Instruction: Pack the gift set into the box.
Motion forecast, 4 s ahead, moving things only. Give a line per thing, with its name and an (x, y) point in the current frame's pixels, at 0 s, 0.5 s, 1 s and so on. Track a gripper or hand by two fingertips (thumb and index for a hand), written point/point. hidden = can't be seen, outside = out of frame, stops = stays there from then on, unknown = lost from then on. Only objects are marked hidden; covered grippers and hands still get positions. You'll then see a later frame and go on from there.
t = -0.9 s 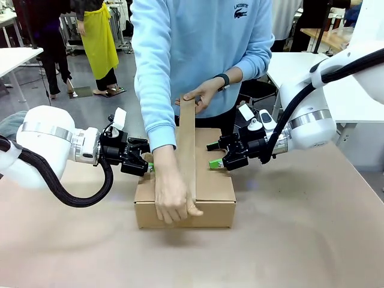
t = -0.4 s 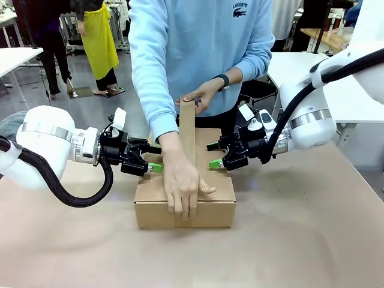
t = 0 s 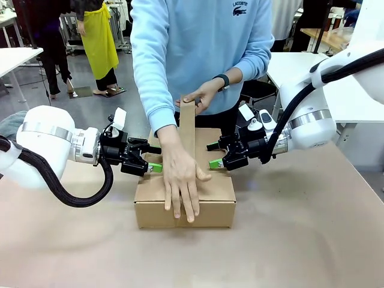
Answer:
brown packing tape strip: (187, 158) (186, 158) (186, 159) (186, 160) (186, 162) (186, 164) stops
hand on the left: (211, 176)/(197, 215) (208, 155)/(193, 191) (211, 140)/(192, 174) (212, 126)/(191, 158) (209, 119)/(191, 146) (206, 112)/(191, 134) (204, 117)/(195, 131) (180, 129)/(175, 140) (165, 137)/(161, 147)
hand on the right: (184, 100)/(176, 104) (182, 101)/(175, 105) (182, 103)/(178, 107) (184, 96)/(188, 106) (189, 105)/(191, 114) (195, 113)/(194, 121) (212, 124)/(215, 132) (224, 131)/(230, 139) (229, 135)/(236, 141)
robot's left gripper: (162, 169)/(162, 151) (162, 169)/(162, 151) (162, 169)/(162, 151) (162, 169)/(162, 151) (162, 169)/(162, 151) (162, 169)/(162, 151) (162, 169)/(162, 151) (162, 169)/(162, 151) (139, 144)/(142, 126)
robot's right gripper: (208, 149)/(209, 164) (208, 149)/(209, 164) (208, 150)/(209, 164) (208, 150)/(209, 164) (208, 150)/(209, 164) (208, 150)/(209, 164) (207, 150)/(209, 164) (207, 149)/(209, 164) (211, 136)/(216, 151)

